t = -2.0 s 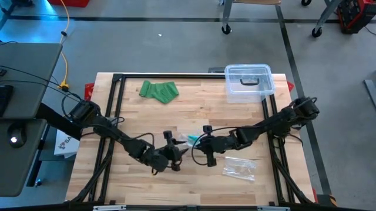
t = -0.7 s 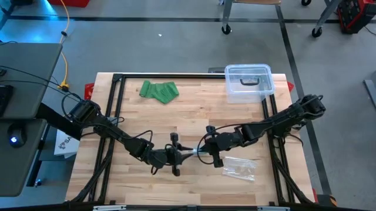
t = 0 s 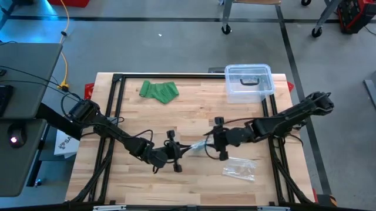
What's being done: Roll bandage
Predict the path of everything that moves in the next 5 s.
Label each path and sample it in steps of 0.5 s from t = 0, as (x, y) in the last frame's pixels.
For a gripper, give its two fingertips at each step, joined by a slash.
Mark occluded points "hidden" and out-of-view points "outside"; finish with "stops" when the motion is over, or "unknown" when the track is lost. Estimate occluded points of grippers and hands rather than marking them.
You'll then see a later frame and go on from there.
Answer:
robot's right gripper: (204, 145)/(203, 137) (201, 145)/(200, 137) (202, 149)/(202, 149) (200, 142)/(199, 139) (194, 148)/(193, 141) (190, 150)/(189, 145) (190, 149)/(190, 148) (193, 148)/(193, 146) (201, 145)/(201, 143) (208, 147)/(208, 146) (211, 146)/(211, 145)

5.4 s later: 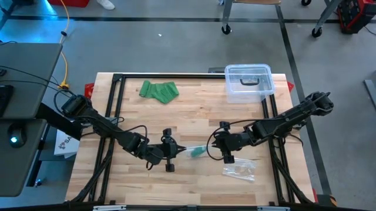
plastic bag with teal roll: (196, 151) (183, 144) (153, 128) (149, 143) (145, 145) stops
clear plastic box: (249, 85) (249, 85) (249, 85) (249, 85) (249, 85) (249, 85) (249, 85) (243, 88) (225, 100) (225, 101) (224, 107)
clear lid with black handle: (250, 79) (250, 79) (250, 79) (250, 79) (250, 79) (250, 79) (249, 79) (243, 83) (225, 96) (225, 98) (224, 104)
robot's left gripper: (186, 149)/(186, 149) (177, 139)/(177, 139) (151, 136)/(151, 136) (153, 157)/(153, 158) (152, 148)/(154, 154) (173, 149)/(174, 155) (181, 141)/(182, 146) (181, 142)/(182, 147) (182, 132)/(184, 137) (188, 113)/(190, 116) (193, 126)/(194, 130)
robot's right gripper: (212, 146)/(212, 144) (216, 151)/(215, 144) (219, 156)/(218, 148) (219, 156)/(218, 148) (219, 155)/(218, 147) (222, 151)/(222, 144) (237, 96)/(240, 93) (229, 92)/(231, 91) (223, 100)/(224, 98) (226, 102)/(226, 96) (224, 105)/(225, 101)

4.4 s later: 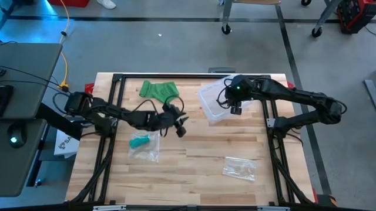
clear plastic box: (225, 100) (225, 106) (225, 110) (227, 116) (228, 114) (229, 119) (226, 123) (221, 123) stops
clear lid with black handle: (225, 97) (225, 103) (225, 107) (228, 113) (229, 111) (230, 117) (226, 122) (221, 121) stops
robot's left gripper: (186, 114)/(188, 117) (190, 117)/(192, 120) (203, 131)/(203, 134) (199, 104)/(200, 107) (204, 129)/(205, 131) (203, 111)/(204, 112) (205, 119)/(205, 120) (210, 121)/(210, 122) (212, 120)/(213, 121) stops
robot's right gripper: (226, 101)/(227, 95) (224, 105)/(225, 102) (226, 115)/(226, 111) (227, 122)/(228, 119) (224, 119)/(225, 115) (227, 124)/(227, 121) (223, 123)/(223, 121) (216, 121)/(216, 119) (213, 121)/(213, 118) stops

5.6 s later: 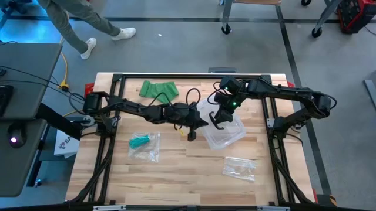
clear plastic box: (220, 123) (221, 123) (220, 119) (218, 119) (215, 119) (215, 117) (213, 117) stops
clear lid with black handle: (220, 121) (221, 121) (221, 116) (220, 111) (223, 105) (233, 90) (244, 73) (246, 78) (240, 93) (237, 101) (232, 101)
robot's left gripper: (208, 123)/(208, 124) (211, 119)/(211, 119) (212, 114)/(212, 114) (196, 118)/(196, 118) (182, 128)/(182, 128) (204, 126)/(204, 130) (201, 122)/(201, 128) (197, 119)/(197, 126) (192, 122)/(192, 129) stops
robot's right gripper: (214, 124)/(214, 119) (212, 127)/(212, 122) (212, 122)/(213, 121) (214, 115)/(215, 114) (223, 133)/(223, 132) (224, 96)/(225, 95) (236, 76)/(237, 76) (237, 84)/(238, 83) (231, 96)/(232, 96) (233, 97)/(237, 97) (227, 91)/(233, 87)

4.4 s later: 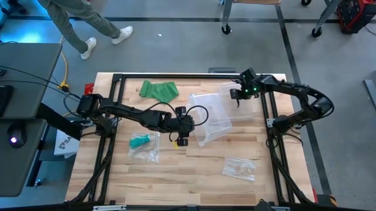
plastic bag with teal roll: (144, 147) (144, 147) (144, 147) (142, 147) (137, 147) stops
clear plastic box: (210, 119) (210, 119) (211, 117) (188, 128) (162, 149) (160, 150) (173, 153) (187, 153) (194, 150) (197, 121) (207, 117)
robot's left gripper: (192, 122)/(192, 129) (193, 123)/(193, 129) (203, 113)/(205, 119) (208, 109)/(210, 115) (187, 121)/(187, 128) (138, 136)/(139, 138) (150, 144)/(150, 144) (164, 150)/(164, 150) (181, 139)/(181, 139) (188, 110)/(188, 110) (188, 105)/(188, 105)
robot's right gripper: (234, 99)/(237, 98) (230, 86)/(236, 84) (220, 111)/(225, 106) (216, 120)/(221, 114) (217, 125)/(222, 118) (208, 136)/(211, 127) (209, 140)/(212, 130) (216, 155)/(217, 146) (212, 144)/(215, 136) (220, 116)/(225, 109) (228, 101)/(233, 94)

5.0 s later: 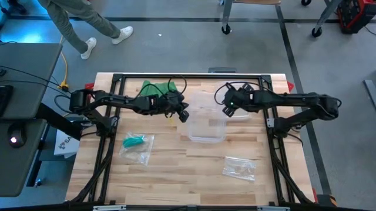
green bandage: (159, 91) (159, 91) (159, 91) (159, 91) (159, 91) (160, 91) (163, 91) (171, 111) (180, 134) (183, 137) (187, 137)
robot's left gripper: (188, 105)/(188, 105) (176, 108)/(176, 108) (163, 99)/(164, 100) (138, 88)/(145, 89) (141, 93)/(146, 95) (141, 91)/(145, 93) (149, 87)/(150, 88) (164, 114)/(164, 116) (168, 133)/(169, 135) (173, 132)/(173, 135) (176, 135)/(177, 137)
robot's right gripper: (228, 101)/(233, 94) (234, 112)/(240, 105) (225, 138)/(229, 129) (221, 142)/(226, 133) (221, 143)/(225, 134) (221, 143)/(225, 134) (220, 147)/(224, 137) (209, 155)/(208, 144) (196, 143)/(195, 132) (191, 157)/(190, 145) (188, 153)/(186, 142)

